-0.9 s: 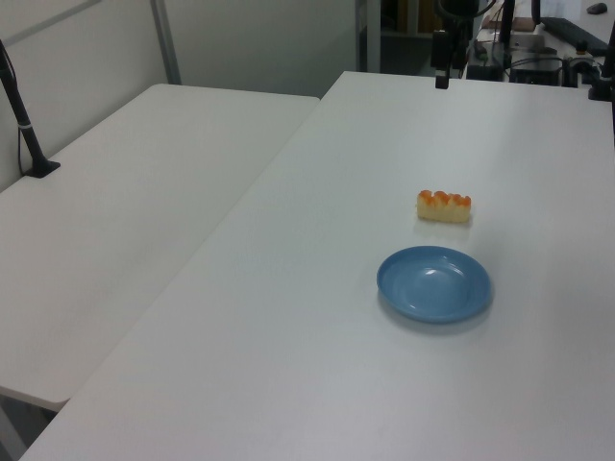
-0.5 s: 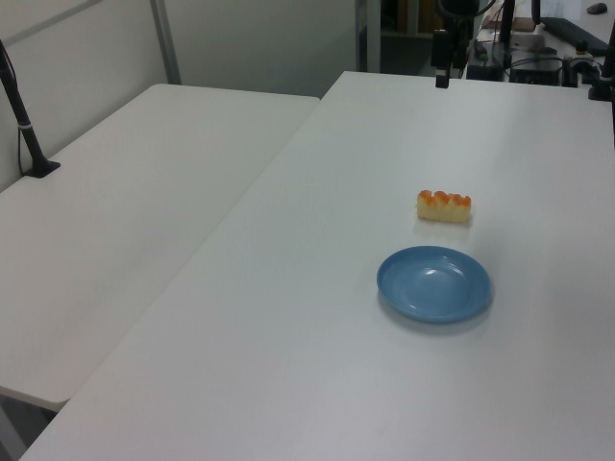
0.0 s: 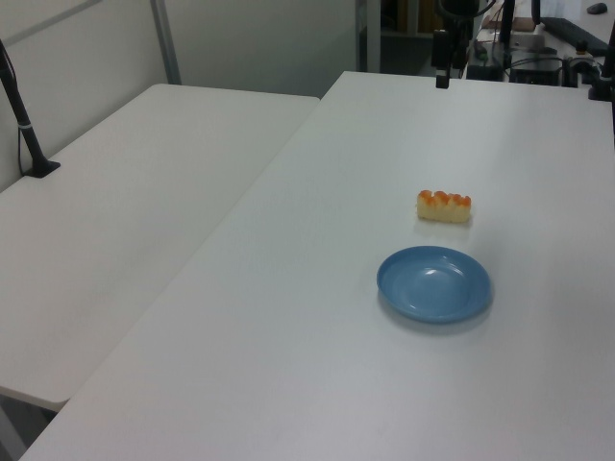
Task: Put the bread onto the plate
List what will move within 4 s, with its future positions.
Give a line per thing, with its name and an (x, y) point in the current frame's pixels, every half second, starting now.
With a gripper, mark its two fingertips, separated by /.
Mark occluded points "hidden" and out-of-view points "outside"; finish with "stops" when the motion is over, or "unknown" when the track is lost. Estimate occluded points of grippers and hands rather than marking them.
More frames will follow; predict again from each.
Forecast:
yellow bread with orange top: (444, 206) (444, 206) (444, 206) (444, 206) (441, 206) (439, 208) (442, 259) (429, 281) (429, 281)
gripper: (459, 71)/(444, 88) (464, 84)/(449, 102) (446, 167)/(433, 188) (450, 192)/(439, 216) (446, 209)/(442, 219) (443, 211)/(439, 222) (446, 264)/(443, 278) (434, 273)/(427, 300) (432, 206)/(420, 238)

